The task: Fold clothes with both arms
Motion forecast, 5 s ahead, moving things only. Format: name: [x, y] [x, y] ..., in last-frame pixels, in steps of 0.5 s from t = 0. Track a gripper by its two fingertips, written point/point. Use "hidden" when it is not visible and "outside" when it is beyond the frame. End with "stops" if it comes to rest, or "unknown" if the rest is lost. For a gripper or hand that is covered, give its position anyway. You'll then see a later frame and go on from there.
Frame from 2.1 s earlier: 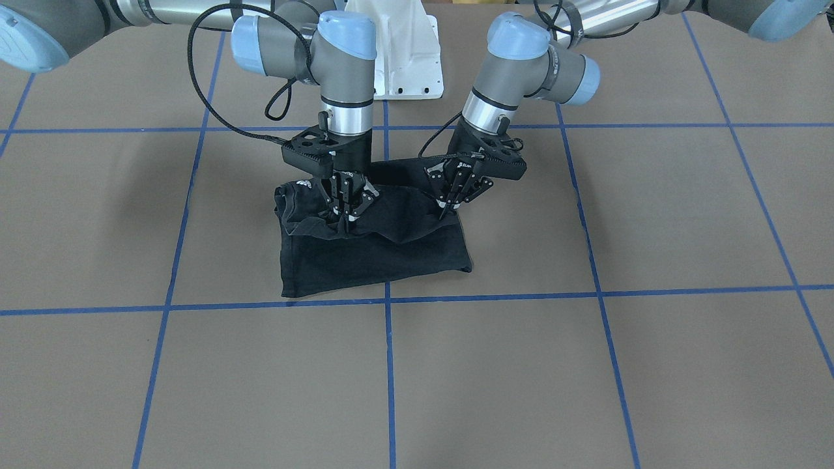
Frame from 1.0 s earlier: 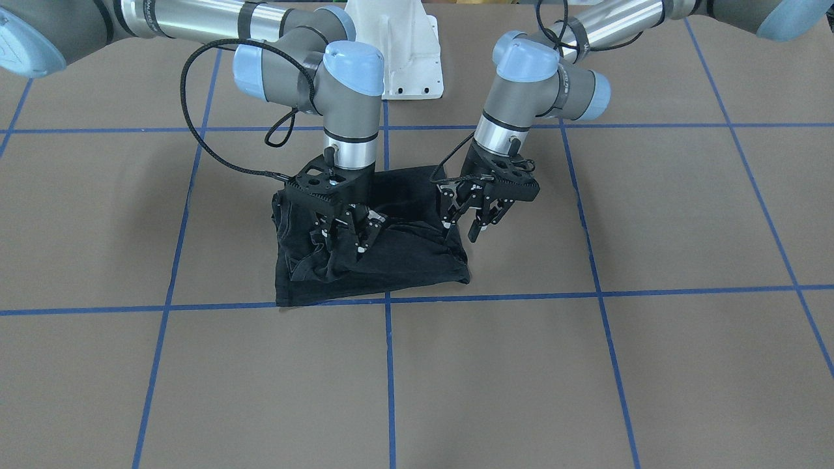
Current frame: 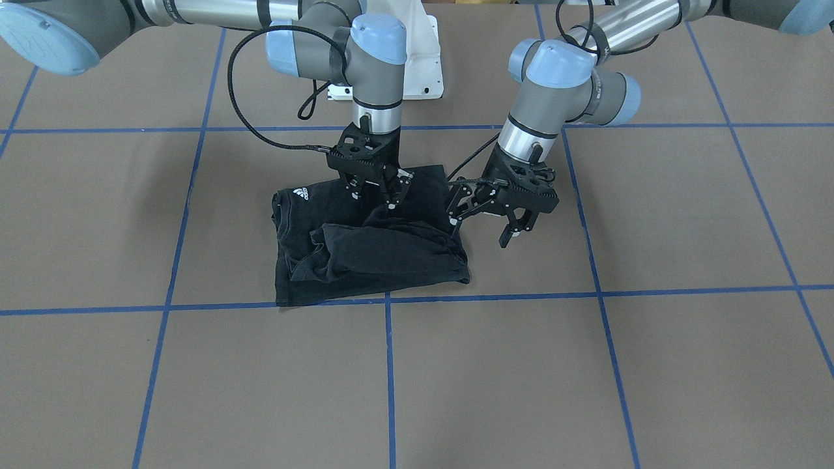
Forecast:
robot's left gripper: [500, 245]/[454, 236] [499, 244]/[454, 235] [498, 240]/[452, 230] [497, 236]/[451, 225] [513, 220]/[467, 207] [600, 207]/[545, 194] [719, 196]/[662, 184] outside/[792, 195] outside outside outside
robot's right gripper: [389, 217]/[361, 209] [362, 233]/[362, 233] [353, 287]/[353, 287] [365, 326]/[364, 326] [358, 325]/[330, 317] [243, 264]/[184, 258] [68, 216]/outside outside outside stops

